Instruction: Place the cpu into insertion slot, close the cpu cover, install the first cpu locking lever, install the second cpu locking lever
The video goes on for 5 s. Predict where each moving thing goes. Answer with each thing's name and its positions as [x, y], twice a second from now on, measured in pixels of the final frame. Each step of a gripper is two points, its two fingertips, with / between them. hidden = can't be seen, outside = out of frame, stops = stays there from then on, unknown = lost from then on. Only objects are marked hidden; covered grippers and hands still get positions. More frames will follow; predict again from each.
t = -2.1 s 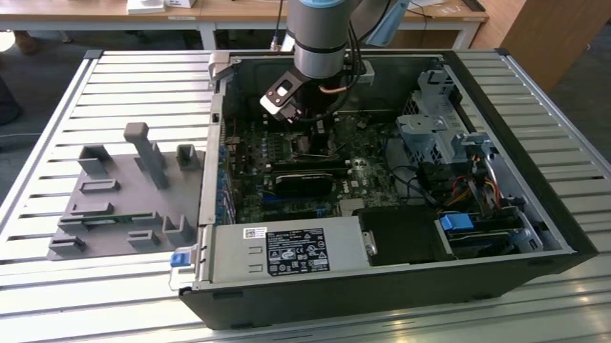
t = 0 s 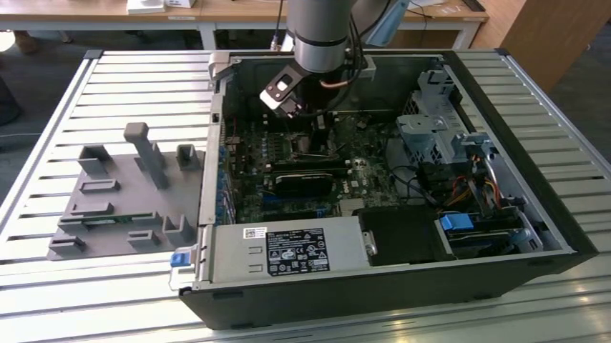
gripper: [314, 157]/[310, 139] [313, 154]/[311, 142] [312, 150]/[311, 146] [312, 147]/[312, 147] [312, 146]/[312, 146] [312, 146]/[312, 146] [312, 145]/[312, 145] [312, 144]/[312, 144] [312, 142]/[312, 142] [313, 139]/[313, 139] [313, 133]/[313, 133]

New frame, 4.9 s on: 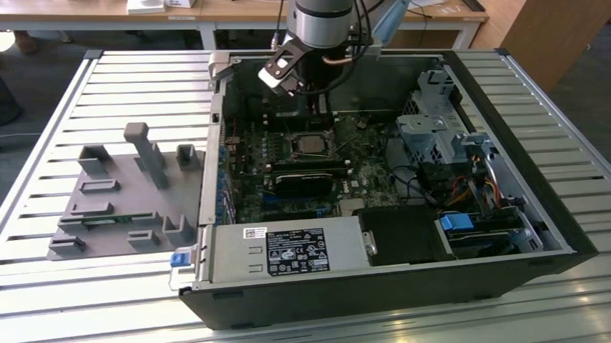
gripper: [313, 135]/[313, 135] [314, 127]/[314, 127] [315, 127]/[314, 127] [315, 129]/[315, 129] [319, 129]/[319, 129] [323, 128]/[323, 128] [327, 127]/[327, 127] [334, 126]/[334, 126] [339, 126]/[339, 126] [343, 126]/[343, 126] [346, 126]/[346, 126]

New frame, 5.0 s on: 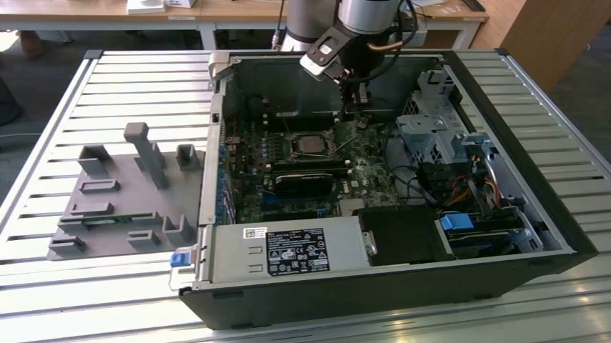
gripper: [346, 126]/[346, 126] [347, 126]/[347, 126] [349, 126]/[349, 126] [352, 126]/[352, 126] [354, 126]/[354, 126] [356, 127]/[356, 126] [358, 127]/[358, 127] [359, 128]/[359, 127] [362, 128]/[362, 128] stops

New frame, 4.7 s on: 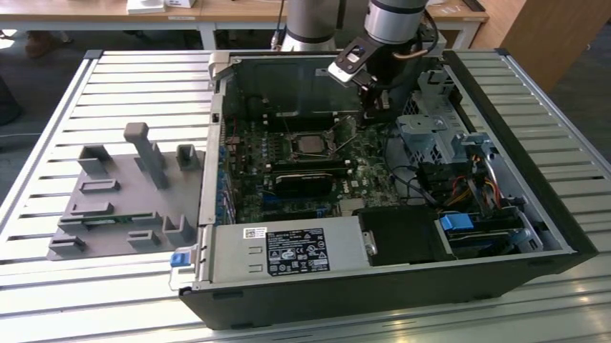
gripper: [363, 130]/[363, 130] [363, 132]/[363, 132] [362, 133]/[362, 132] [360, 133]/[360, 132] [359, 133]/[359, 133] [357, 133]/[357, 133] [352, 133]/[352, 133] [348, 134]/[348, 133] [344, 134]/[343, 134] [339, 134]/[339, 134] [336, 135]/[336, 135]

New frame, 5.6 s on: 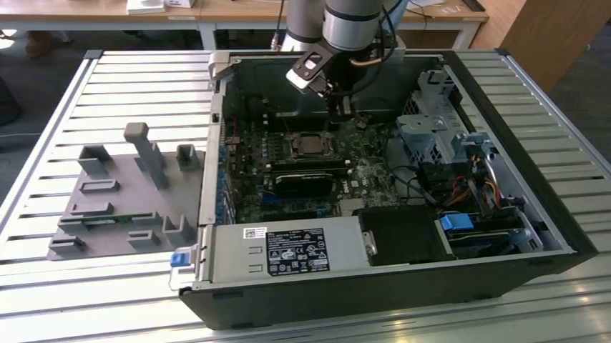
metal CPU locking lever: [330, 139] [328, 139] [327, 139] [324, 140] [321, 140] [320, 141] [318, 142] [316, 144] [315, 145] [313, 147] [312, 150]
gripper: [332, 136]/[331, 135] [329, 137]/[329, 137] [327, 140]/[327, 139] [323, 141]/[323, 141] [318, 142]/[318, 142] [316, 144]/[316, 143] [313, 145]/[313, 145] [309, 145]/[309, 145] [306, 146]/[306, 146] [303, 147]/[302, 147] [302, 149]/[302, 149]

